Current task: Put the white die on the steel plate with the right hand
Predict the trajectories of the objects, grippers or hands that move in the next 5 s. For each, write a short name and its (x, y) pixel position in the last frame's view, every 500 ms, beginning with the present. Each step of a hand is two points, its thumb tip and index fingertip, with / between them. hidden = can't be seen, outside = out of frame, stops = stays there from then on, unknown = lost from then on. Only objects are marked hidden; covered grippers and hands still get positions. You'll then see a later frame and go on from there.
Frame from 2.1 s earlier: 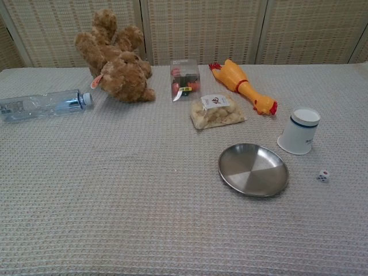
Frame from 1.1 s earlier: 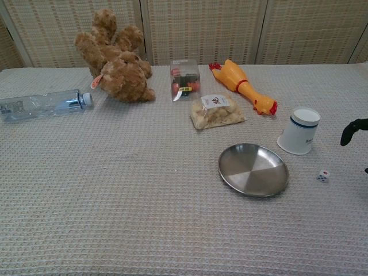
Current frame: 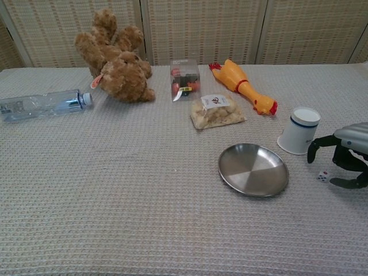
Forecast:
white die: (323, 176) (323, 176) (323, 176) (322, 175) (322, 172) (307, 156) (286, 160) (272, 164) (260, 158) stops
right robot hand: (331, 181)/(310, 162) (331, 181)/(311, 166) (327, 182)/(310, 168) (327, 180)/(312, 169) (327, 177)/(317, 168) (311, 161)/(302, 152) (292, 160)/(279, 147) (294, 154)/(278, 130) (307, 137)/(290, 110) (310, 135)/(293, 106) (308, 132)/(303, 111)

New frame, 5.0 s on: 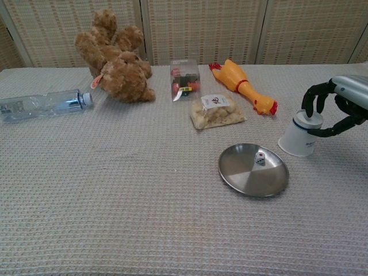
white paper cup with blue stripe: (301, 134) (283, 132) (268, 146) (260, 156) (255, 160) (258, 155) (257, 159) (262, 149) (259, 151) (261, 145) (291, 125)
round steel plate: (253, 170) (253, 170) (253, 170) (254, 170) (256, 171) (257, 170) (259, 167) stops
right robot hand: (308, 132)/(303, 111) (296, 129)/(288, 105) (280, 143)/(270, 118) (270, 152)/(260, 128) (263, 156)/(253, 132) (268, 152)/(257, 128) (265, 156)/(254, 131) (270, 149)/(261, 123) (269, 150)/(259, 124) (272, 144)/(262, 117) (300, 126)/(293, 98)

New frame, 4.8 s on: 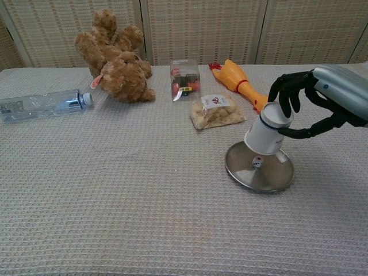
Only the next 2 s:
white paper cup with blue stripe: (268, 129) (325, 117) (329, 134) (332, 144) (332, 144)
right robot hand: (279, 131)/(270, 102) (333, 120)/(328, 91) (348, 134)/(332, 91) (357, 143)/(334, 91) outside

